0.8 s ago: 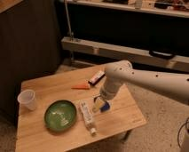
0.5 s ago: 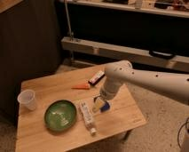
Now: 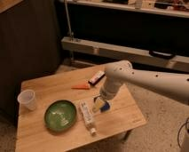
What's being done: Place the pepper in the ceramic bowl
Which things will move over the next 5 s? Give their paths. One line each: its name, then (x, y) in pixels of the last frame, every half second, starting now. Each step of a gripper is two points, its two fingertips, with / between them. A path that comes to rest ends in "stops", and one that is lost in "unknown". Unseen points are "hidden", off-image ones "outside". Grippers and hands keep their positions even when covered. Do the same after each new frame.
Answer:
robot's right gripper: (94, 110)/(107, 99) (94, 110)/(107, 99) (94, 110)/(107, 99) (95, 105)/(107, 93) (90, 88)/(100, 74) (87, 85)/(95, 71) (86, 88)/(93, 72) (82, 92)/(85, 76) (80, 95)/(81, 79) (80, 97)/(82, 83) (81, 95)/(83, 88)

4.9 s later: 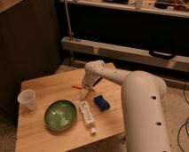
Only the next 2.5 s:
orange carrot-shaped toy pepper: (83, 88) (80, 87) (77, 87) (72, 94) (65, 105) (58, 116)
robot's right gripper: (81, 96)/(83, 87) (83, 93)/(84, 89) (80, 88)/(80, 85) (69, 100)/(69, 96) (63, 118)/(61, 107) (65, 125)/(62, 106)

